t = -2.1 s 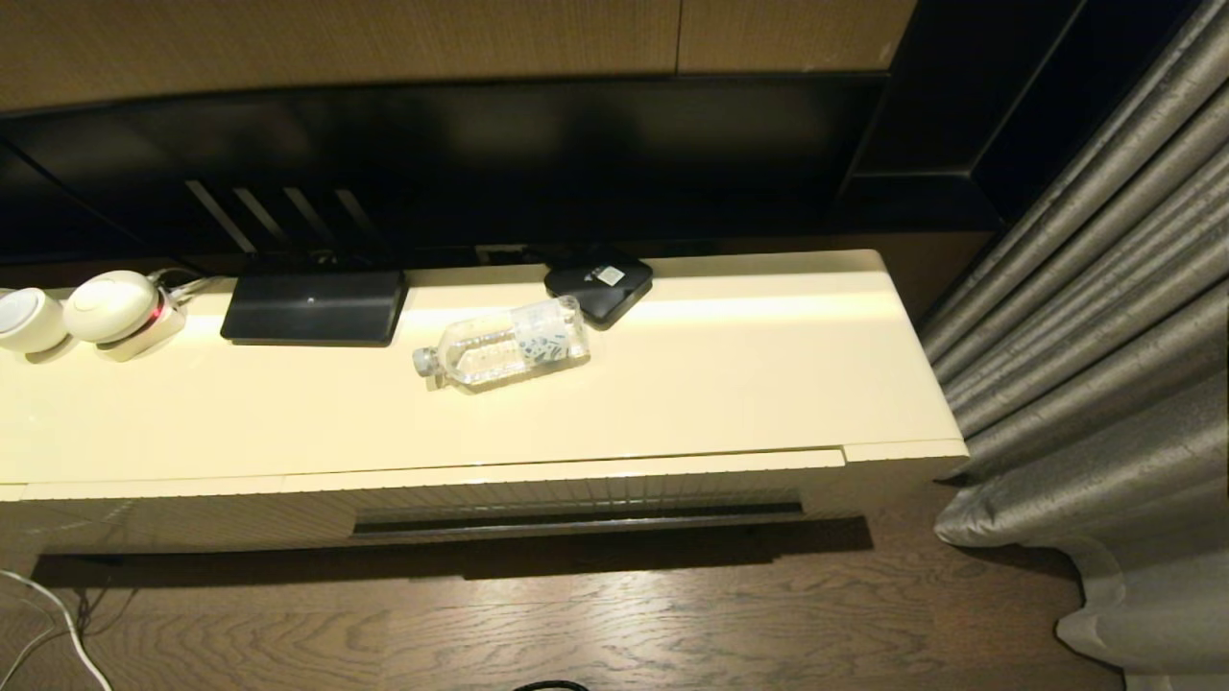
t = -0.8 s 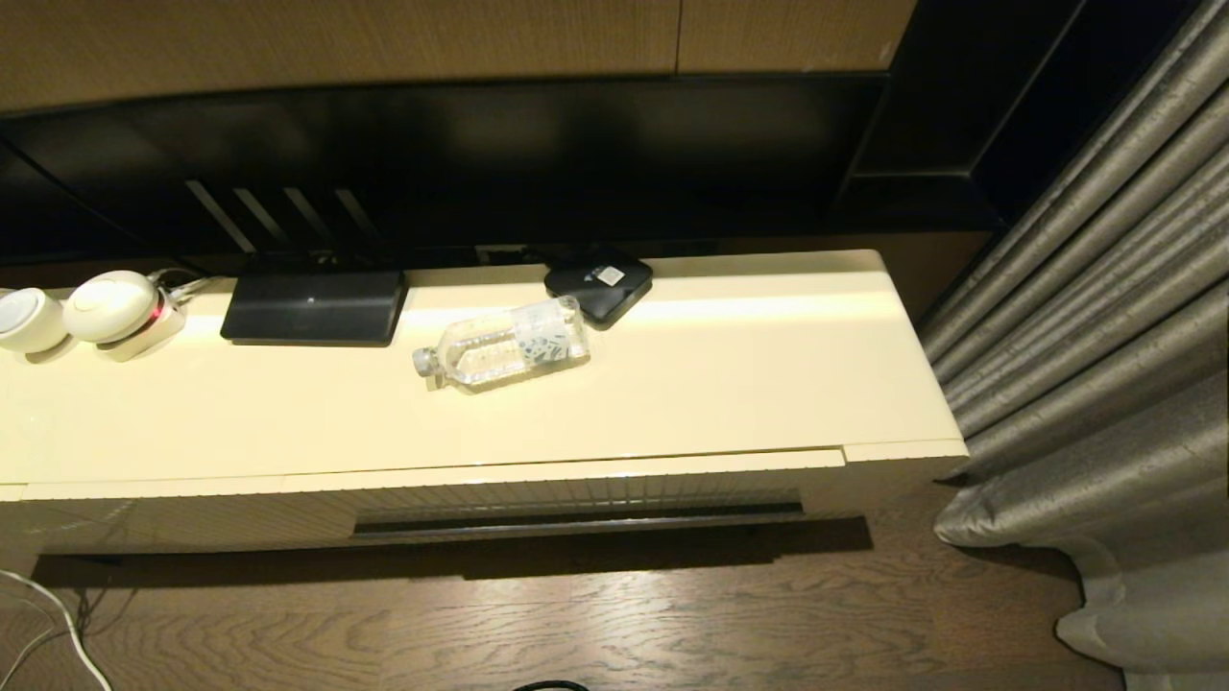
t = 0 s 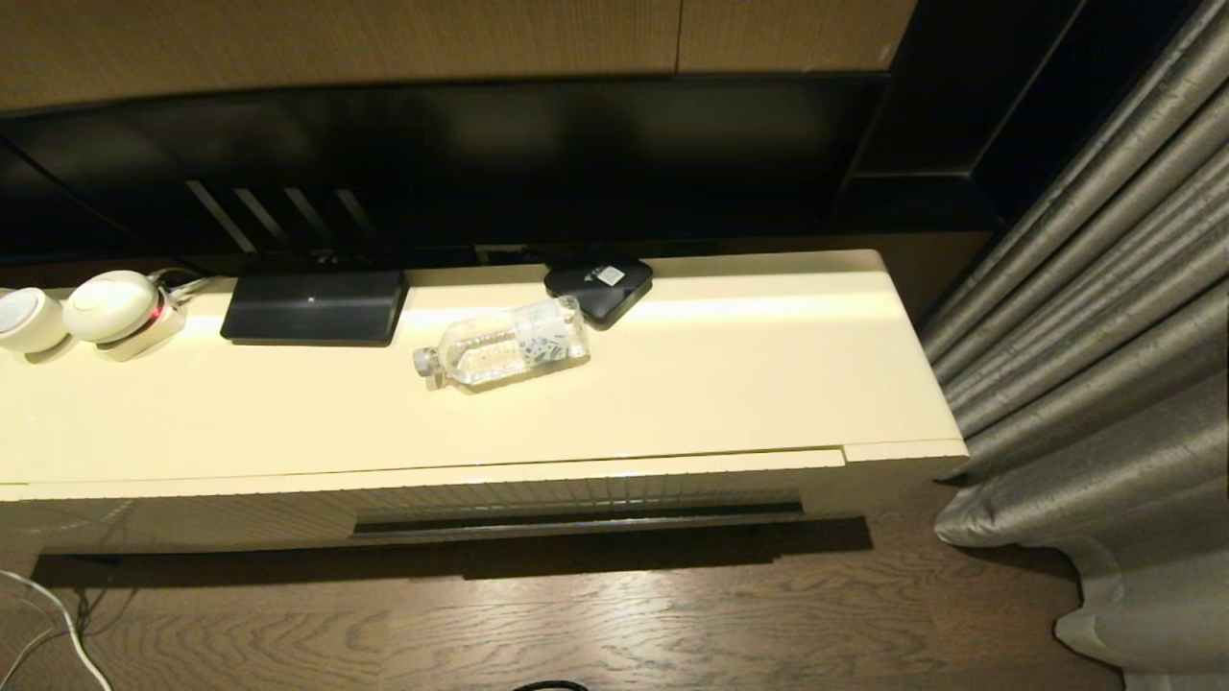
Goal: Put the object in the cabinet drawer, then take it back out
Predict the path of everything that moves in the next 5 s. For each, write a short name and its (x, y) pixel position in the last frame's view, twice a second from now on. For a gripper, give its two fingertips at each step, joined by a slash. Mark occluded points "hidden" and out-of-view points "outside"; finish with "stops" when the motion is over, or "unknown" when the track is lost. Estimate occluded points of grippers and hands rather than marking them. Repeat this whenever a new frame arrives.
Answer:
robot's left gripper: outside outside (288, 525)/(290, 528) (369, 666)/(370, 668) outside (415, 648)/(415, 650) (457, 612)/(458, 614) (471, 596)/(471, 598) (474, 565)/(482, 611) (474, 539)/(486, 615) (486, 521)/(492, 609)

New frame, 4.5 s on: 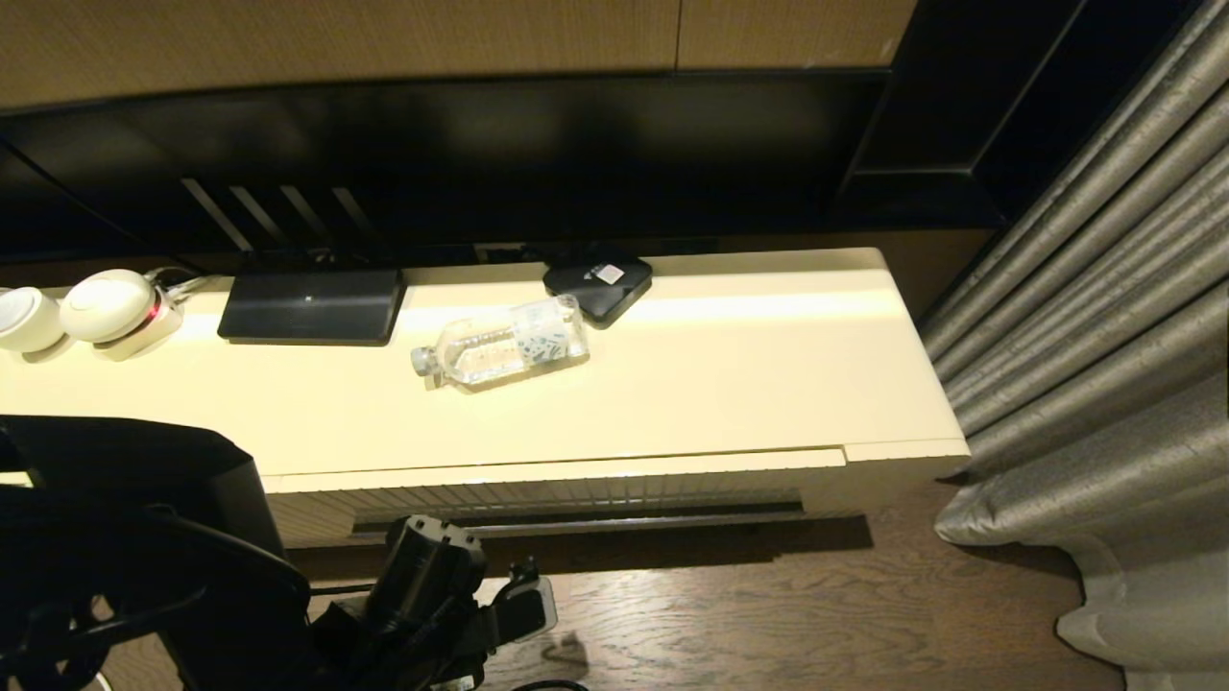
robot's left gripper: (472, 539)/(485, 615) (487, 521)/(492, 609) (484, 516)/(481, 609) (490, 517)/(477, 611) (490, 519)/(470, 612) (487, 514)/(471, 604) (486, 521)/(480, 612) (493, 504)/(492, 592) (495, 499)/(495, 586) stops

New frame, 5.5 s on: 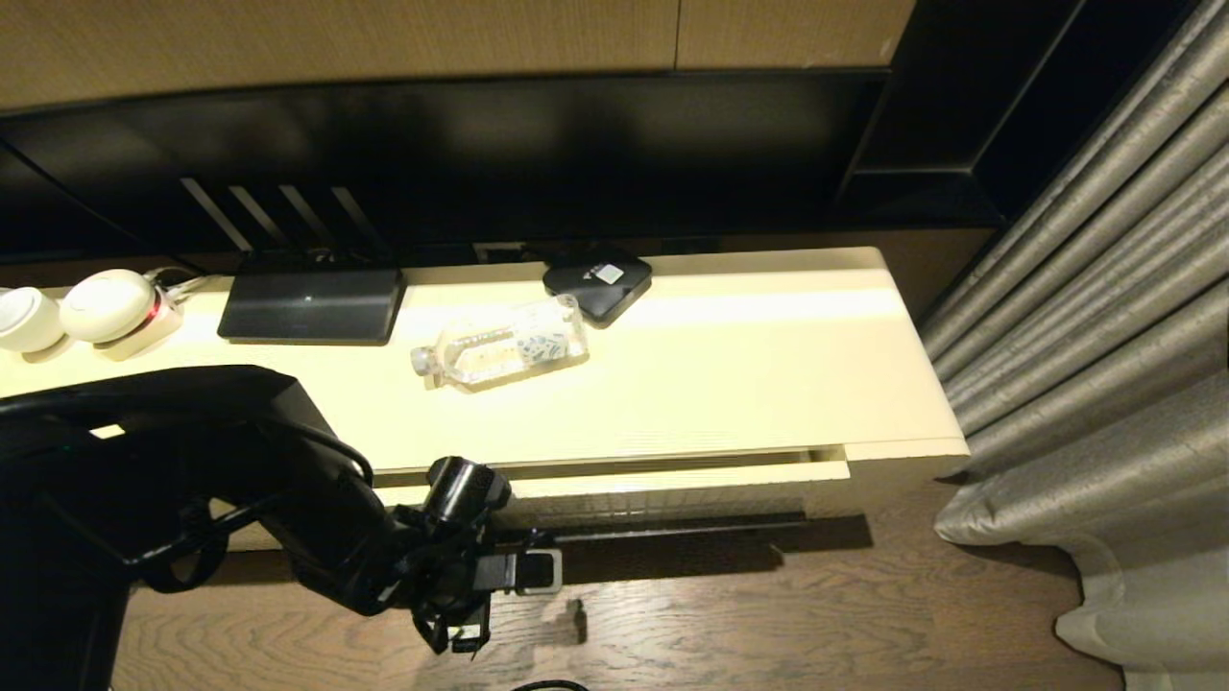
robot's left gripper: (490, 520)/(485, 609) (489, 541)/(481, 635) (479, 531)/(472, 631) (455, 502)/(455, 609) (420, 486)/(429, 536) (424, 438)/(425, 439) (482, 430)/(484, 431) (493, 440)/(494, 440) (500, 434)/(501, 434) stops

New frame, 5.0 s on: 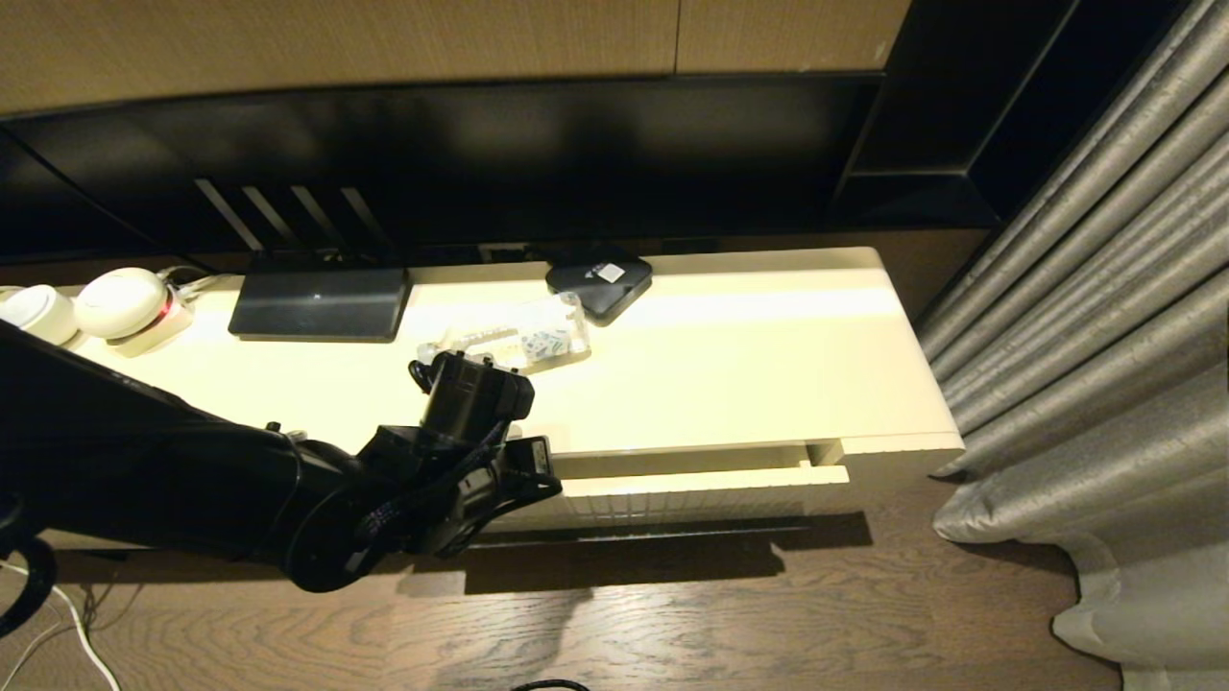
cream cabinet drawer: (572, 495) (572, 495) (572, 495) (572, 495) (572, 500) (572, 515) (572, 532) (572, 548) (572, 561) stops
robot's left gripper: (506, 435)/(508, 435) (496, 424)/(498, 424) (491, 427)/(493, 427) (501, 443)/(502, 443) (506, 450)/(508, 449) (513, 495)/(514, 494) (517, 530)/(519, 529) (522, 571)/(524, 571) (517, 605)/(519, 605) (514, 613)/(516, 613) (528, 544)/(529, 544)

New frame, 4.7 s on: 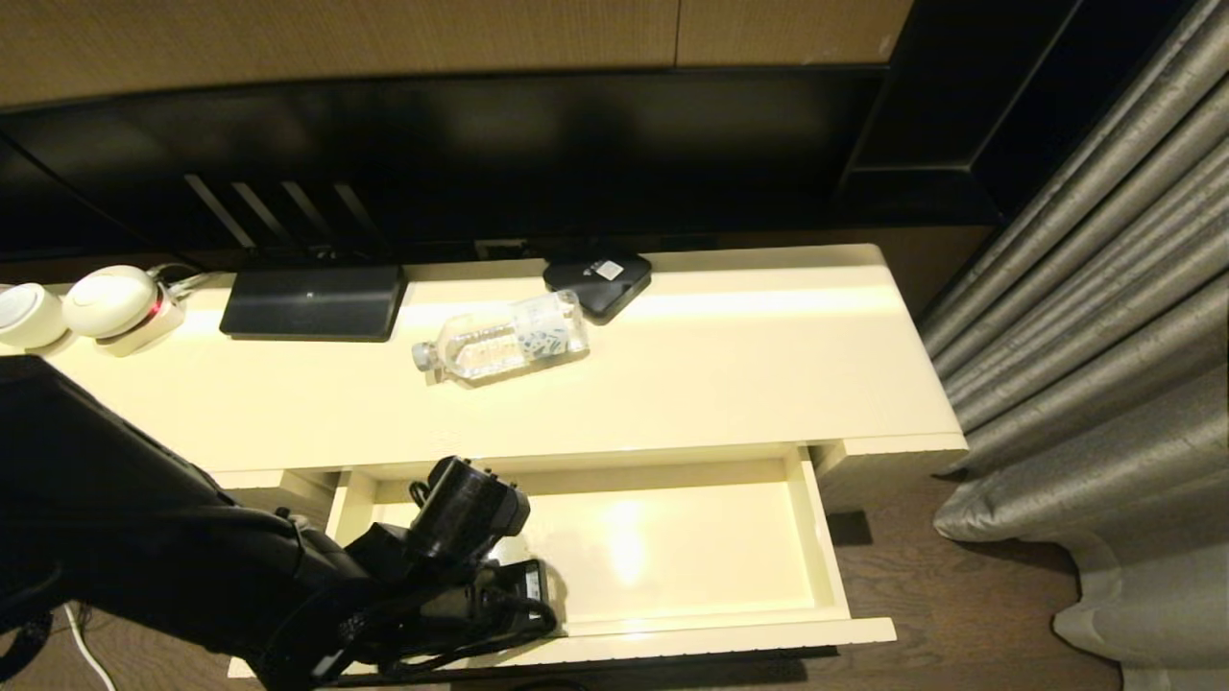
robot's left gripper: (522, 580)/(524, 579) (522, 518)/(523, 518) (462, 449)/(464, 449) (383, 390)/(385, 391) (373, 319)/(373, 322) (457, 332)/(457, 334) (447, 306)/(451, 335) (446, 270)/(455, 345) (464, 270)/(471, 358) (475, 264)/(486, 353) (483, 256)/(497, 344)

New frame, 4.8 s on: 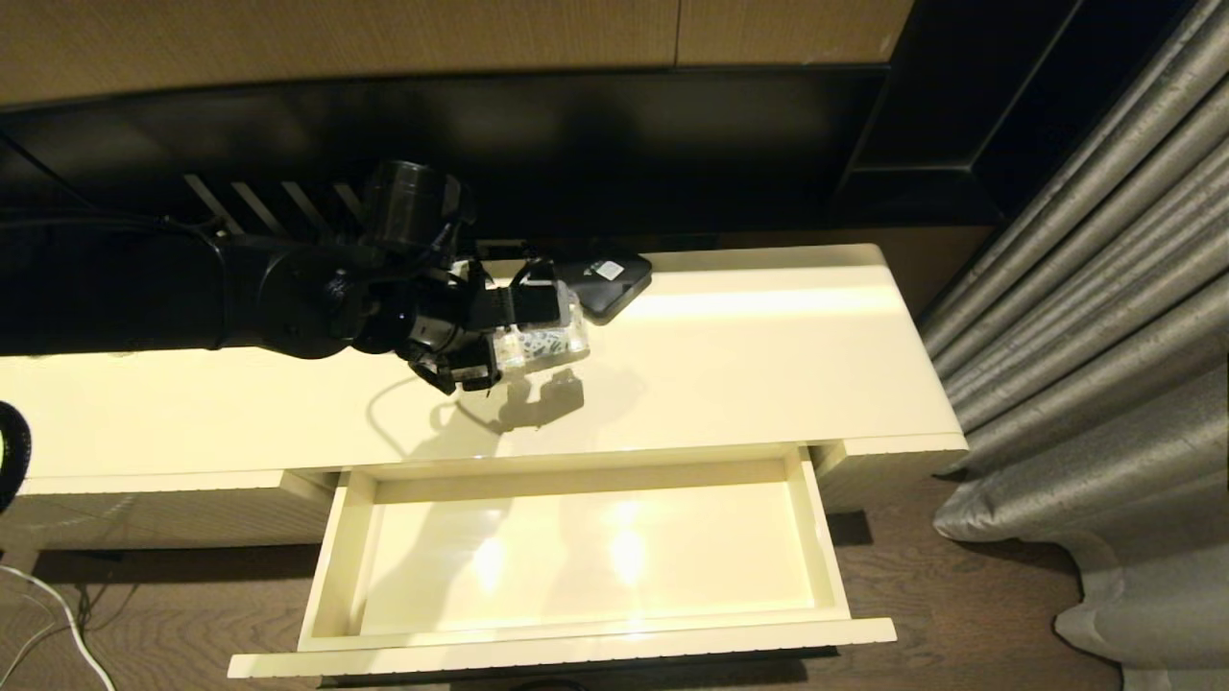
clear plastic water bottle: (505, 344) (503, 337) (501, 330) (501, 326) (492, 314) (481, 325) (494, 390) (550, 449) (583, 480) (597, 501) (606, 517)
robot's left gripper: (479, 259)/(493, 347) (486, 256)/(500, 341) (486, 262)/(499, 334) (490, 281)/(497, 321) (483, 264)/(491, 306) (454, 262)/(462, 310) (478, 345)/(481, 398) (542, 401)/(547, 452) (566, 443)/(569, 493) (585, 458)/(590, 504) (593, 465)/(594, 509)

